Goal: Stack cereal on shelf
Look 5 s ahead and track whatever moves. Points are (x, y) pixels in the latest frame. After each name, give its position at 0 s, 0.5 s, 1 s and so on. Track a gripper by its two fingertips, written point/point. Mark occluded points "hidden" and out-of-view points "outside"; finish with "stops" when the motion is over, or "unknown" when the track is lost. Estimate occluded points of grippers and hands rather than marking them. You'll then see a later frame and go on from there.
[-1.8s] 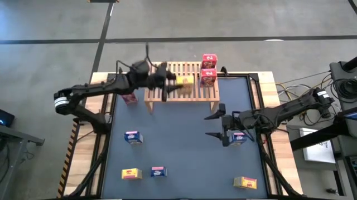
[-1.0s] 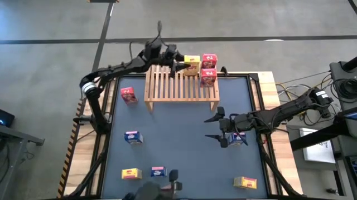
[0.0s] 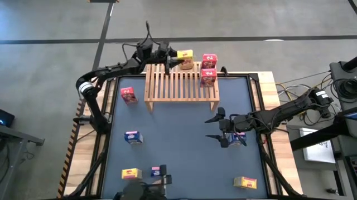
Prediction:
robot's left gripper: (183, 55)/(184, 60) (180, 56)/(181, 61) (182, 59)/(182, 64) (182, 59)/(182, 65) (177, 58)/(177, 65) (149, 70)/(151, 77) (130, 87)/(133, 94) (126, 87)/(129, 94) (128, 89)/(130, 96) (125, 85)/(128, 92) (127, 85)/(129, 92)

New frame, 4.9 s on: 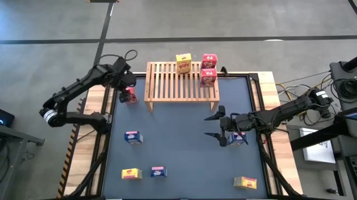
red cereal box: (130, 95) (130, 96) (129, 96) (129, 97) (129, 96) (135, 94) (146, 96) (168, 101) (181, 109) stops
robot's left gripper: (128, 86)/(130, 93) (129, 87)/(130, 94) (129, 89)/(131, 96) (129, 91)/(130, 96) (126, 91)/(128, 96) (132, 86)/(133, 91) (143, 89)/(144, 95) (167, 94)/(167, 100) (181, 103)/(180, 109) stops
robot's right gripper: (204, 132)/(204, 120) (204, 132)/(204, 120) (204, 132)/(204, 120) (204, 132)/(204, 120) (204, 132)/(204, 120) (204, 130)/(205, 118) (202, 122)/(204, 111) (201, 115)/(204, 104) (200, 111)/(203, 101) (189, 115)/(192, 104) (188, 118)/(190, 107)

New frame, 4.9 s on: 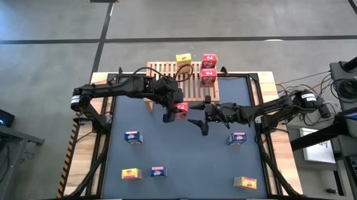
red cereal box: (181, 111) (182, 111) (184, 111) (185, 110) (188, 108) (203, 102) (212, 97) (210, 94) (208, 91) stops
robot's left gripper: (183, 105)/(182, 111) (185, 105)/(184, 112) (188, 106)/(187, 113) (188, 106)/(187, 112) (182, 97)/(181, 108) (165, 88)/(165, 100) (154, 91)/(155, 102) (156, 92)/(156, 103) (160, 93)/(160, 104) stops
robot's right gripper: (188, 119)/(190, 108) (188, 114)/(190, 103) (188, 116)/(189, 105) (188, 114)/(189, 107) (190, 112)/(191, 106) (208, 105)/(209, 98) (217, 99)/(217, 93) (215, 94)/(214, 88) stops

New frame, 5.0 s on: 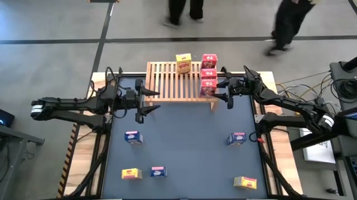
robot's left gripper: (160, 94)/(160, 104) (160, 93)/(160, 104) (162, 94)/(162, 105) (168, 96)/(168, 106) (170, 98)/(170, 108) (172, 108)/(171, 117) (164, 119)/(165, 129) (154, 137)/(156, 147) (136, 151)/(138, 161) (125, 170)/(127, 181) (126, 171)/(129, 182)
robot's right gripper: (212, 94)/(212, 86) (215, 96)/(216, 88) (221, 98)/(221, 90) (219, 110)/(218, 101) (218, 120)/(216, 111) (218, 127)/(216, 118) (218, 130)/(216, 120) (219, 131)/(216, 121) (219, 129)/(217, 120) (216, 130)/(214, 120) (212, 131)/(209, 122)

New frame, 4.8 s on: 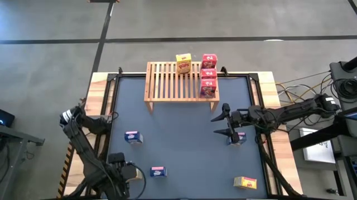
yellow cereal box: (132, 174) (132, 174) (132, 174) (132, 174) (132, 173) (131, 173) (135, 162) (142, 147) (151, 131) (161, 117) (170, 101)
robot's left gripper: (126, 171)/(128, 182) (125, 167)/(128, 180) (129, 168)/(131, 180) (128, 168)/(130, 180) (125, 168)/(128, 179) (125, 169)/(127, 177) (128, 160)/(129, 167) (132, 142)/(134, 150) (144, 128)/(146, 136) (153, 112)/(155, 119) (164, 97)/(166, 104)

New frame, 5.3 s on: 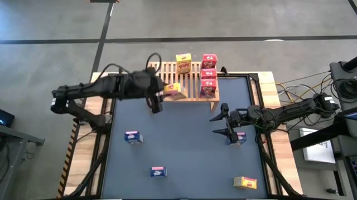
yellow cereal box: (175, 92) (179, 84) (182, 80) (186, 79) stops
robot's left gripper: (169, 85)/(171, 92) (173, 77)/(174, 84) (178, 70)/(179, 77) (183, 71)/(184, 78) (183, 68)/(183, 75) (182, 69)/(183, 76) (182, 70)/(183, 76) (180, 67)/(182, 77) (166, 67)/(168, 78) (156, 91)/(157, 101) (150, 102)/(150, 110)

